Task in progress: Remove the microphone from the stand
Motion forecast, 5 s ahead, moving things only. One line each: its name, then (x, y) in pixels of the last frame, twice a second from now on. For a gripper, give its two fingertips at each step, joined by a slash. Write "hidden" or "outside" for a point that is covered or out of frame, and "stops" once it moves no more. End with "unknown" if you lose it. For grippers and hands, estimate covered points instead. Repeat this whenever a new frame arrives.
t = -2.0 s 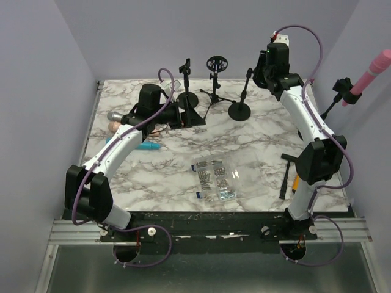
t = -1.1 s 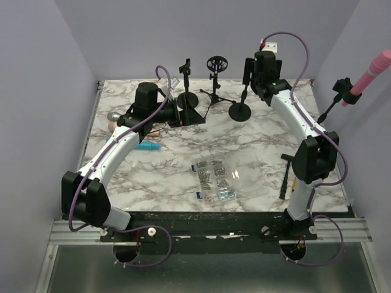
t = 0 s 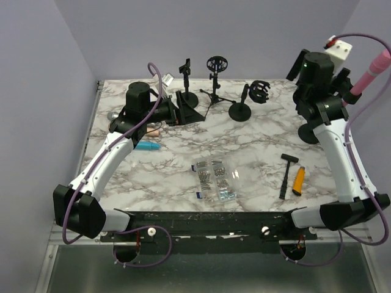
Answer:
pink microphone: (369, 76) (370, 76) hidden hidden (350, 68) (324, 66) (301, 68) (290, 70) stops
black round-base stand with cup clip: (327, 112) (327, 112) (327, 112) (324, 111) (309, 108) (285, 108) (266, 108) (259, 109) stops
robot's left gripper: (193, 118)/(204, 117) (194, 118)/(204, 117) (196, 119)/(205, 118) (196, 120)/(205, 119) (196, 122)/(205, 121) (221, 117)/(231, 126) (253, 88)/(264, 103) (262, 81)/(272, 96) (253, 85)/(264, 97) (258, 68)/(266, 84) (264, 84)/(270, 99)
robot's right gripper: (303, 69)/(328, 81) (341, 72)/(363, 89) (358, 78)/(379, 95) (352, 79)/(365, 88) (332, 77)/(341, 81) (307, 75)/(316, 77) (282, 79)/(291, 79) (275, 80)/(284, 79) (273, 81)/(282, 80) stops

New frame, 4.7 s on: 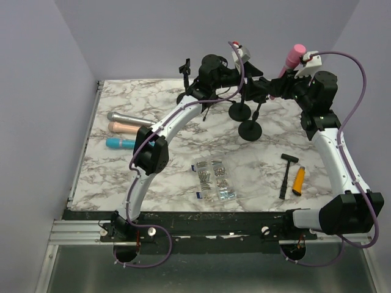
pink microphone: (287, 70) (287, 71) (298, 46) (300, 41) (277, 61) (201, 114) (172, 138) (168, 141) (149, 157) (133, 165) (132, 157)
black round-base stand with cup clip: (259, 109) (258, 112) (259, 114) stops
robot's left gripper: (262, 73)/(268, 89) (265, 88)/(267, 92) (263, 92)/(265, 97) (259, 88)/(267, 101) (227, 98)/(236, 115) (172, 129)/(186, 132) (160, 138)/(170, 139) (171, 135)/(174, 136) (134, 151)/(137, 146) (128, 163)/(128, 157) (129, 161)/(127, 147)
robot's right gripper: (272, 81)/(280, 79) (271, 82)/(279, 80) (274, 71)/(283, 70) (282, 49)/(291, 50) (257, 73)/(263, 74) (185, 132)/(189, 127) (162, 159)/(165, 153) (162, 158)/(166, 152) (187, 140)/(207, 129) (215, 134)/(237, 126) (232, 127)/(257, 124)

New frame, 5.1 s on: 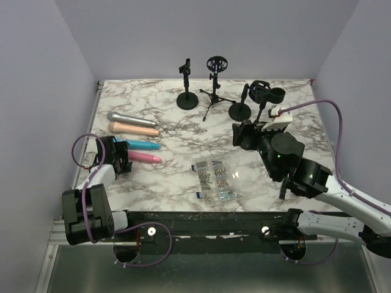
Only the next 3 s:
black round-base stand with cup clip: (259, 117) (259, 117) (259, 117) (258, 120) (256, 124) stops
robot's left gripper: (130, 161)/(127, 144) (134, 155)/(131, 137) (157, 119)/(162, 103) (177, 109)/(190, 103) (177, 109)/(191, 105) (174, 107)/(189, 106) (161, 105)/(178, 115)
robot's right gripper: (234, 123)/(260, 121) (249, 84)/(275, 88) (256, 82)/(269, 84) (262, 89)/(269, 91) (250, 103)/(260, 105) (246, 94)/(269, 97) (267, 134)/(287, 136)

